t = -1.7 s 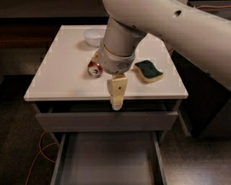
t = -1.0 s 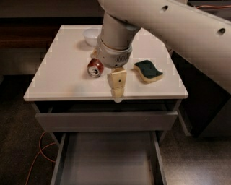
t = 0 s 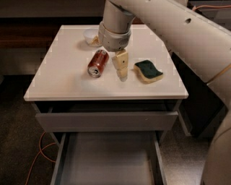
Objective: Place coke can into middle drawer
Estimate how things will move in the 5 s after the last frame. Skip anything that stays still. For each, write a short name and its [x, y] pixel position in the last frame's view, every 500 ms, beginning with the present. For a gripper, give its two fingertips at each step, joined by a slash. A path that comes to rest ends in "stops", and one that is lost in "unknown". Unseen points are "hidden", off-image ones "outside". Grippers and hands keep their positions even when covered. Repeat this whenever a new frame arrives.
red coke can: [98, 64] [98, 64] [98, 64] [98, 64] [96, 63] [92, 64] [87, 66] [81, 74] [74, 82] [69, 88] [63, 95]
robot gripper: [123, 79]/[91, 46] [120, 75]/[87, 46] [117, 71]/[84, 46] [112, 72]/[82, 52] [105, 70]/[85, 57] [99, 69]/[87, 60] [95, 71]/[82, 62] [89, 80]/[76, 69] [83, 89]/[70, 76] [78, 95]/[65, 81] [73, 103]/[59, 88]

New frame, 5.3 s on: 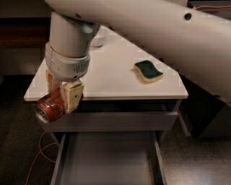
red coke can: [58, 102] [61, 122] [69, 134] [79, 141] [89, 149] [102, 154] [107, 155] [109, 155] [115, 155] [118, 156] [119, 158]
robot gripper: [67, 111]/[54, 95] [69, 132]/[59, 114] [76, 144]/[68, 126] [84, 153]/[78, 135] [93, 161]/[89, 143] [104, 165]/[101, 148] [109, 166]/[106, 148] [110, 165]/[109, 148] [115, 164]/[115, 148] [118, 165]/[119, 150] [119, 168]/[121, 152]

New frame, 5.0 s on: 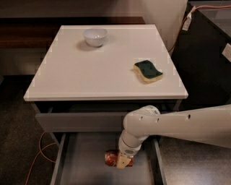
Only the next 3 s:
red coke can: [119, 158] [120, 160] [121, 163] [121, 164] [122, 166] stops
robot gripper: [119, 168]/[121, 152] [120, 169]/[121, 154] [121, 171]/[122, 157] [121, 173]/[122, 159] [121, 175]/[122, 161] stops

